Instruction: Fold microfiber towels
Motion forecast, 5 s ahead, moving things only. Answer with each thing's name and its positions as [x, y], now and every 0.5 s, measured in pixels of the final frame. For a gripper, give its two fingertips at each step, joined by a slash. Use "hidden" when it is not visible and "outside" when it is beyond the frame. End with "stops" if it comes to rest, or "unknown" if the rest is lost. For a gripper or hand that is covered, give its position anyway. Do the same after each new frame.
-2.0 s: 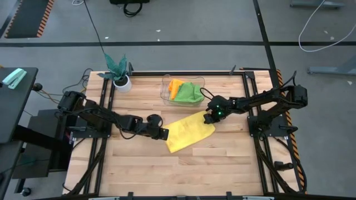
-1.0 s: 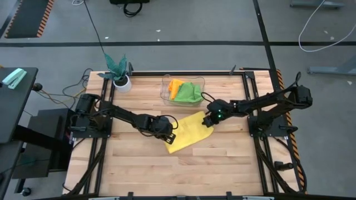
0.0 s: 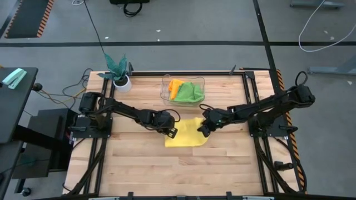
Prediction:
yellow microfiber towel: [185, 133] [182, 131] [181, 130] [181, 130] [177, 130] [174, 127] stops
robot's left gripper: [167, 130]/[167, 130] [171, 127]/[171, 127] [170, 125]/[170, 125] [165, 118]/[166, 119] [164, 119]/[165, 119] [164, 122]/[164, 123] [163, 125]/[163, 125] [162, 131]/[162, 132] [154, 123]/[156, 124] [150, 117]/[150, 117] [143, 116]/[147, 118]
robot's right gripper: [198, 130]/[198, 130] [190, 128]/[190, 128] [185, 128]/[185, 128] [185, 128]/[185, 128] [176, 130]/[176, 130] [171, 127]/[172, 126] [168, 125]/[170, 122] [182, 124]/[183, 121] [196, 130]/[197, 129] [198, 126]/[199, 126] [192, 127]/[194, 128]

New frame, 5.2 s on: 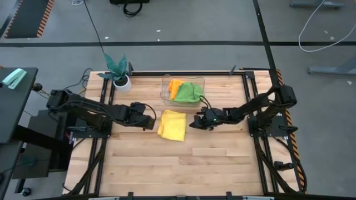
yellow microfiber towel: [172, 126] [172, 126] [171, 126] [171, 126] [171, 126] [168, 126] [163, 127] [163, 128] [165, 130] [167, 132] [170, 129]
robot's left gripper: [143, 117]/[146, 119] [145, 122]/[149, 124] [148, 124]/[152, 125] [153, 120]/[157, 122] [154, 120]/[157, 121] [154, 122]/[158, 123] [154, 124]/[158, 125] [155, 123]/[159, 125] [160, 126]/[163, 127] [161, 135]/[164, 136] [162, 132]/[164, 133]
robot's right gripper: [189, 126]/[192, 127] [179, 128]/[183, 129] [186, 128]/[189, 129] [185, 127]/[189, 128] [183, 126]/[187, 128] [179, 128]/[183, 129] [169, 133]/[173, 134] [174, 134]/[178, 135] [174, 133]/[177, 133] [176, 131]/[178, 131] [177, 126]/[178, 126]

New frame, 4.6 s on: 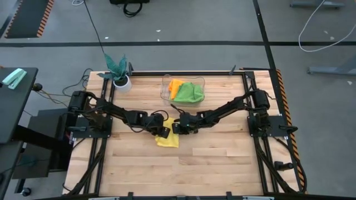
yellow microfiber towel: [168, 133] [170, 128] [173, 124] [175, 119] [178, 109] [180, 95] [180, 86] [180, 88] stops
robot's left gripper: [163, 134]/[165, 135] [162, 133]/[164, 133] [165, 130]/[166, 130] [171, 121]/[172, 121] [173, 110]/[173, 110] [175, 95]/[175, 95] [173, 81]/[173, 81] [176, 88]/[176, 88] [175, 91]/[176, 92] [173, 89]/[176, 90] [171, 81]/[175, 83]
robot's right gripper: [176, 131]/[178, 131] [177, 125]/[178, 125] [182, 123]/[182, 123] [183, 118]/[183, 118] [185, 106]/[185, 106] [188, 94]/[188, 94] [190, 79]/[190, 79] [191, 87]/[191, 87] [192, 88]/[192, 88] [194, 87]/[198, 87] [191, 85]/[195, 85]

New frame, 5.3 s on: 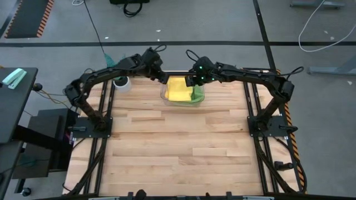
robot's left gripper: [164, 78]/[168, 79] [163, 86]/[166, 89] [168, 99]/[170, 102] [169, 104]/[171, 108] [169, 104]/[171, 107] [157, 92]/[159, 96] [130, 100]/[129, 104] [118, 104]/[117, 107] [107, 101]/[105, 105] [116, 105]/[114, 109] [123, 108]/[120, 112]
robot's right gripper: [187, 83]/[191, 83] [186, 85]/[187, 85] [186, 90]/[186, 90] [183, 91]/[183, 91] [189, 79]/[189, 79] [207, 83]/[208, 82] [230, 93]/[230, 93] [232, 97]/[232, 97] [247, 105]/[246, 105] [254, 110]/[253, 109] [268, 112]/[267, 111]

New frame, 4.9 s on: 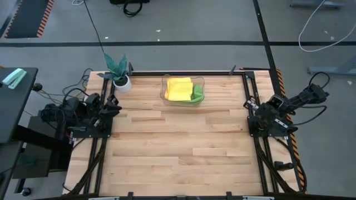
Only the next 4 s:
robot's left gripper: [123, 108]/[120, 112] [117, 105]/[114, 109] [111, 101]/[109, 106] [119, 107]/[117, 111] [136, 118]/[135, 122] [139, 121]/[138, 125] stops
robot's right gripper: [266, 113]/[265, 112] [277, 107]/[276, 106] [295, 105]/[294, 104] [282, 113]/[281, 113] [236, 130]/[235, 129] [222, 128]/[222, 127] stops

